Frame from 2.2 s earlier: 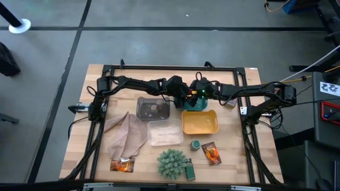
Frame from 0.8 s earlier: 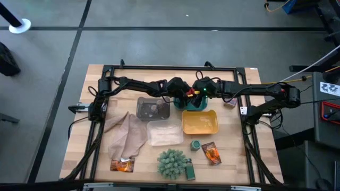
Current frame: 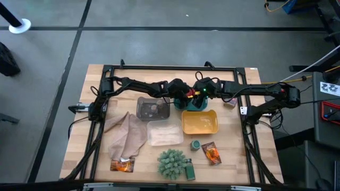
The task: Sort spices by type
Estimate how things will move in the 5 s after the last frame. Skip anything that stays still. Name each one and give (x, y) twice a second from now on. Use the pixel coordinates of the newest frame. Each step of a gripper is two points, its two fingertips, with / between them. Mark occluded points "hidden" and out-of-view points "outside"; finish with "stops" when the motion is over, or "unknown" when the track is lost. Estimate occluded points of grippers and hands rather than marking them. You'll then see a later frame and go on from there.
robot's left gripper: (189, 91)/(191, 98) (191, 91)/(193, 97) (191, 91)/(193, 97) (191, 91)/(193, 97) (191, 91)/(193, 97) (190, 91)/(193, 97) (190, 91)/(192, 97) (191, 91)/(193, 97) (191, 89)/(194, 98) (195, 95)/(194, 105) (193, 116)/(187, 123)
robot's right gripper: (191, 96)/(195, 90) (196, 97)/(200, 91) (209, 98)/(212, 92) (208, 106)/(210, 100) (212, 107)/(213, 101) (213, 109)/(214, 103) stops

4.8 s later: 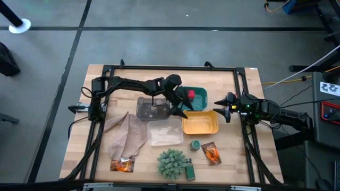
round green-capped spice jar: (195, 145) (195, 145) (195, 145) (195, 145) (196, 145) (197, 144) (197, 144) (197, 144) (198, 141) (199, 137) (201, 133)
robot's left gripper: (193, 111)/(188, 118) (196, 121)/(190, 130) (196, 130)/(190, 140) (197, 136)/(193, 147) (199, 138)/(195, 148) (201, 137)/(197, 148) (201, 136)/(198, 148) (201, 137)/(197, 148) (200, 139)/(198, 145) (201, 139)/(199, 145) (203, 130)/(201, 137)

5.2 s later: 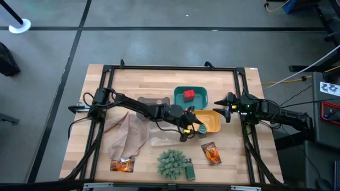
round green-capped spice jar: (202, 131) (198, 126) (194, 121) (191, 117) stops
robot's left gripper: (204, 125)/(203, 132) (199, 112)/(199, 119) (193, 113)/(192, 119) (193, 112)/(192, 120) (194, 108)/(193, 117) (160, 118)/(158, 127) (135, 140)/(133, 149) (125, 160)/(124, 170) (124, 160)/(122, 171) (125, 164)/(123, 175) (123, 161)/(123, 171)

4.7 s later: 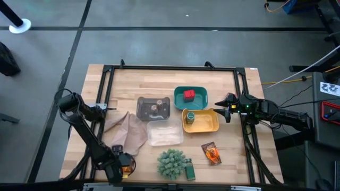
orange and brown spice packet: (122, 165) (123, 166) (123, 167) (124, 169) (125, 169) (138, 155) (157, 138) (167, 129) (171, 128) (174, 129) (174, 131)
robot's left gripper: (123, 162)/(123, 172) (124, 160)/(123, 170) (125, 161)/(124, 166) (125, 167)/(125, 167) (127, 166)/(127, 166) (139, 150)/(139, 150) (157, 133)/(156, 133) (170, 127)/(170, 128) (177, 129)/(177, 129) (178, 127)/(178, 128) (178, 126)/(178, 130)

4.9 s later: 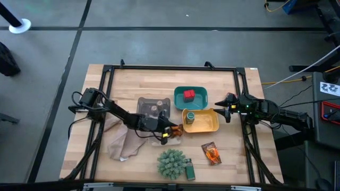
robot's left gripper: (178, 127)/(178, 130) (178, 125)/(179, 129) (168, 119)/(169, 124) (160, 117)/(160, 121) (157, 112)/(158, 116) (152, 109)/(153, 113) stops
robot's right gripper: (214, 110)/(215, 105) (213, 110)/(215, 105) (213, 111)/(214, 107) (217, 106)/(216, 103) (215, 105)/(214, 102) (207, 119)/(206, 115) (200, 140)/(200, 136) (197, 155)/(202, 150) (199, 162)/(205, 158) (199, 156)/(206, 152) (201, 152)/(208, 148)

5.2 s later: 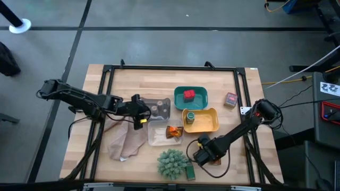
orange and brown spice packet: (211, 153) (211, 153) hidden hidden (181, 137) (167, 134) (163, 135) (161, 137) (161, 137) (159, 136) (152, 130)
robot's left gripper: (150, 110)/(150, 114) (150, 111)/(150, 115) (154, 110)/(154, 114) (157, 112)/(157, 116) (159, 123)/(157, 128) (158, 127)/(156, 131) (157, 133)/(154, 136) (157, 135)/(157, 135) (157, 135)/(157, 135) (156, 134)/(156, 134) (158, 127)/(158, 127)
robot's right gripper: (203, 153)/(210, 150) (206, 155)/(210, 153) (196, 150)/(197, 150) (193, 141)/(194, 141) (177, 138)/(177, 138) (162, 138)/(163, 138) (160, 138)/(160, 138) (158, 140)/(158, 139) (158, 141)/(158, 139) (160, 147)/(160, 144) (162, 150)/(163, 143)

